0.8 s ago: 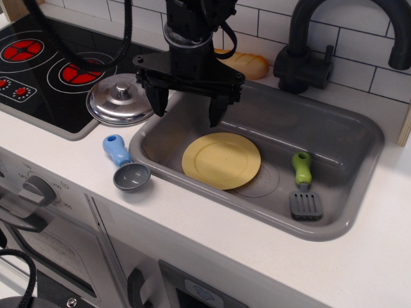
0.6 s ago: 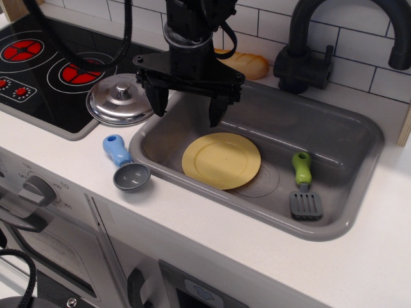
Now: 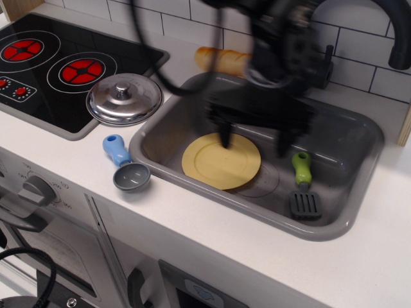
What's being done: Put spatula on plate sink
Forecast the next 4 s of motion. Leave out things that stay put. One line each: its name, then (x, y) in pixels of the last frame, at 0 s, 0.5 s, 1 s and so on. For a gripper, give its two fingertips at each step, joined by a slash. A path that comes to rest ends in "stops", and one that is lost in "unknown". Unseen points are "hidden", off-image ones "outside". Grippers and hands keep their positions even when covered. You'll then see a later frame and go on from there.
green-handled gray spatula: (304, 187) (304, 187) (305, 188) (308, 188) (300, 179) (276, 157) (244, 153) (224, 155) (217, 156)
black robot gripper: (225, 148)/(281, 157) (257, 164)/(311, 171) (280, 175)/(331, 181) (290, 179)/(328, 182) (287, 171)/(312, 174) (266, 150)/(291, 154) (235, 148)/(259, 151) (215, 147)/(249, 153) (209, 135)/(257, 144)

